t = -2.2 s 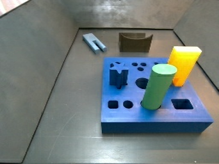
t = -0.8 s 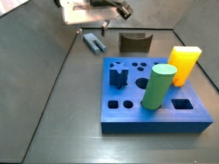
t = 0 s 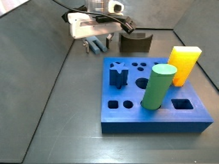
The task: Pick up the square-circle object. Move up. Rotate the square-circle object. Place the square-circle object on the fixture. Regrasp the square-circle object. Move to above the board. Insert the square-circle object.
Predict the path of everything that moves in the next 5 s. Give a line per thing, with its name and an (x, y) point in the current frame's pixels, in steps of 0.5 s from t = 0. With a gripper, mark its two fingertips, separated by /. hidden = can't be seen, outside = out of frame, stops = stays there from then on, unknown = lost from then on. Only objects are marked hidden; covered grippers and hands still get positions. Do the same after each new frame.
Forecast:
light blue two-pronged square-circle peg: (94, 43) (93, 43) (92, 42) (93, 38) (92, 25) (94, 16) (97, 16) (100, 16) (103, 16) (106, 18) (108, 20)
gripper: (107, 48)/(90, 52) (103, 49)/(95, 50) (101, 48)/(93, 50) (103, 45)/(95, 47) (102, 34)/(94, 36) (102, 20)/(94, 21) (102, 22)/(93, 22) (102, 23)/(94, 22) (101, 23)/(94, 21) (100, 24)/(95, 21) (99, 24)/(97, 21)

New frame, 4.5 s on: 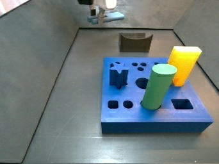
light blue two-pronged square-circle peg: (106, 18) (108, 20) (109, 21) (108, 23) (106, 25) (103, 26) (98, 26) (96, 30) (96, 40) (96, 47) (96, 47)
gripper: (100, 24)/(95, 21) (99, 24)/(97, 21) (97, 24)/(98, 21) (96, 24)/(100, 21) (94, 24)/(101, 21) (94, 23)/(102, 22) (93, 22)/(102, 22) (93, 26)/(102, 26) (94, 36)/(102, 36) (89, 42)/(107, 42) (89, 33)/(108, 33)

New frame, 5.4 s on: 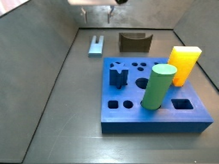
gripper: (88, 23)/(108, 23) (88, 23)/(107, 21) (89, 24)/(105, 20) (91, 25)/(103, 19) (95, 26)/(100, 19) (98, 26)/(97, 19) (102, 26)/(94, 19) (104, 25)/(91, 20) (106, 24)/(89, 21) (107, 23)/(88, 22) (107, 28)/(88, 27)

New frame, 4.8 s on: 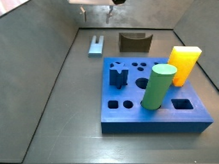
light blue two-pronged square-circle peg: (96, 47) (96, 47) (96, 42) (96, 37) (95, 31) (95, 16) (96, 7) (104, 7) (115, 10) (126, 10) (134, 2)
gripper: (107, 24)/(87, 23) (106, 34)/(88, 33) (107, 43)/(89, 42) (102, 38)/(94, 38) (103, 29)/(94, 29) (102, 16)/(93, 16) (102, 2)/(92, 2) (111, 7)/(101, 7) (121, 9)/(111, 9) (129, 9)/(119, 10) (135, 2)/(125, 3)

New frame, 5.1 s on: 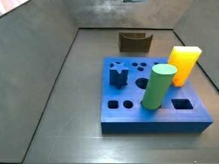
light blue two-pronged square-circle peg: (136, 0) (138, 0) (140, 3) (139, 20) (138, 34) stops
gripper: (137, 2)/(127, 2) (142, 2)/(132, 2) (141, 14)/(131, 14) (139, 30)/(130, 30) (142, 41)/(126, 41) (146, 32)/(127, 31) (149, 17)/(128, 17) (137, 19)/(116, 18) (124, 19)/(103, 19) (119, 31)/(98, 27) (116, 38)/(98, 30)

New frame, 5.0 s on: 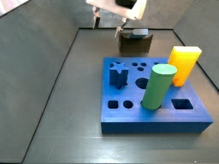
light blue two-pronged square-circle peg: (137, 35) (137, 35) (137, 35) (137, 35) (137, 35) (137, 35) (137, 35) (137, 35) hidden (134, 35) (133, 29)
gripper: (116, 38)/(98, 30) (115, 40)/(101, 27) (113, 40)/(105, 23) (109, 40)/(108, 18) (107, 40)/(109, 17) (107, 40)/(108, 17) (111, 39)/(111, 17) (121, 39)/(121, 17) (128, 40)/(129, 17) (134, 40)/(135, 17) (135, 31)/(136, 21)

